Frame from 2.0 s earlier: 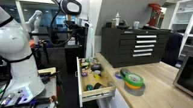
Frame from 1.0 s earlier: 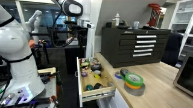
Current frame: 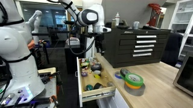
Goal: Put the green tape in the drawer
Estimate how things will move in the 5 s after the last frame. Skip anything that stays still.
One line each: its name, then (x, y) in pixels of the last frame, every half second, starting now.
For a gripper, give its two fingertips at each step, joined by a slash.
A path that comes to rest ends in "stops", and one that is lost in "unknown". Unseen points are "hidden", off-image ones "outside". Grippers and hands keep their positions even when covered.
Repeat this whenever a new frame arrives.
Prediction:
gripper: (103, 55)/(98, 53) (113, 58)/(108, 56) (119, 61)/(114, 58) (119, 61)/(114, 58) (120, 63)/(116, 60) (126, 67)/(122, 62) (132, 72)/(127, 67) (134, 75)/(129, 69) (134, 77)/(129, 71) (133, 79)/(129, 73) (132, 79)/(130, 75)

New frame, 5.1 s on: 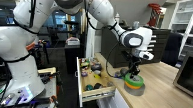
green tape roll: (134, 80) (137, 78) (142, 75) (137, 70) (127, 64) (114, 64) (107, 64) (102, 66) (99, 67) (96, 68) (96, 72)
gripper: (132, 78)/(130, 75) (132, 77)/(131, 76) (139, 75)/(137, 73) (137, 67)/(136, 66) (124, 63)/(123, 62) (112, 62)/(111, 61) (105, 63)/(104, 62) (100, 64)/(100, 63) (98, 66)/(97, 65) (94, 67)/(93, 66) (94, 70)/(93, 69)

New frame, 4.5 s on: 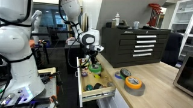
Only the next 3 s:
green tape roll: (95, 68) (96, 72) (98, 76) (99, 79) (100, 81) stops
gripper: (94, 67)/(93, 66) (94, 71)/(93, 69) (96, 75)/(95, 74) (100, 77)/(98, 75) (103, 75)/(100, 72) (103, 71)/(100, 67) (103, 66)/(100, 63)

